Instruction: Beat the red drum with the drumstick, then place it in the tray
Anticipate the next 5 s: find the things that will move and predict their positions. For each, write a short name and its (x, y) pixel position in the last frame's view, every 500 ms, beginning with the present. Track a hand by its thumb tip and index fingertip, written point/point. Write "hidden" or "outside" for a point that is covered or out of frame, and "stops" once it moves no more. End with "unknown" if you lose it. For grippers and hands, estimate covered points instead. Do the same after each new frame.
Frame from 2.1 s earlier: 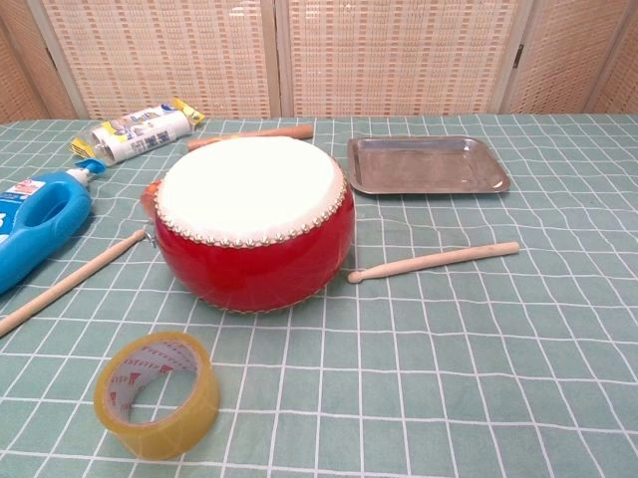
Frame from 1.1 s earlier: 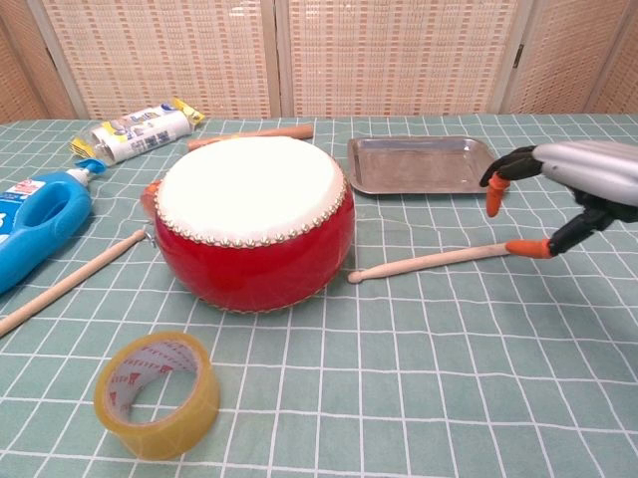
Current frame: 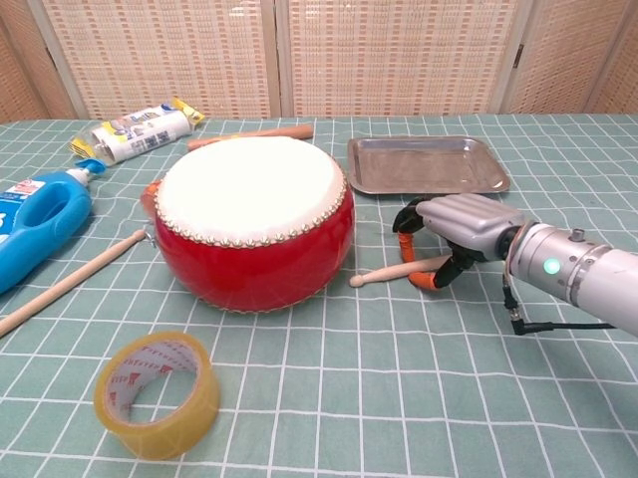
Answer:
wooden drumstick: (436, 264) (451, 212) (520, 143) (535, 161) (554, 168) (579, 192) (586, 206) (569, 192) (552, 172) (535, 148) (485, 107)
five-fingered robot hand: (412, 278)/(409, 261) (437, 214)/(435, 196) (519, 127)/(515, 122) (540, 144)/(531, 140) (542, 162)/(520, 153) (534, 183)/(513, 178) (510, 201)/(499, 203) (497, 201)/(503, 212) (490, 192)/(505, 208) (482, 174)/(497, 186) (452, 145)/(470, 145)

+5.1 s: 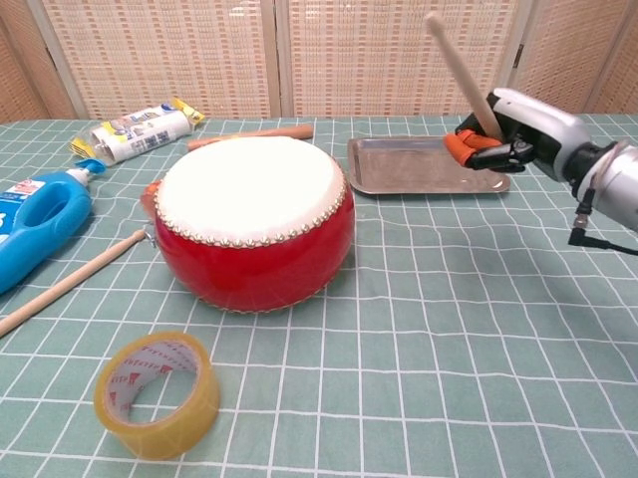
wooden drumstick: (476, 99) (365, 106) (339, 122) (339, 108) (353, 126) (352, 113) (349, 99) (357, 126) (393, 113) (450, 94) (449, 119)
five-fingered robot hand: (447, 139)/(465, 136) (385, 115)/(398, 110) (362, 123)/(376, 117) (364, 107)/(378, 102) (378, 122)/(391, 116) (376, 113)/(390, 109) (375, 101)/(389, 97) (382, 126)/(395, 121) (416, 119)/(427, 115) (470, 111)/(478, 104) (469, 141)/(475, 130)

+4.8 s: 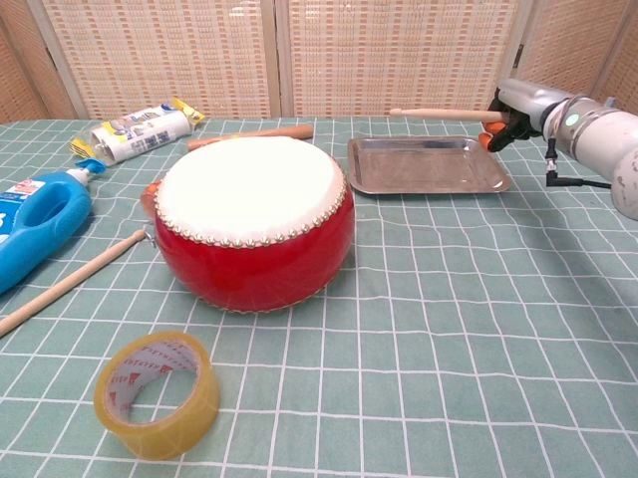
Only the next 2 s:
wooden drumstick: (462, 116) (436, 133) (435, 177) stops
five-fingered robot hand: (481, 137)/(487, 126) (454, 150)/(458, 129) (450, 160)/(448, 104) (479, 127)/(470, 68) outside

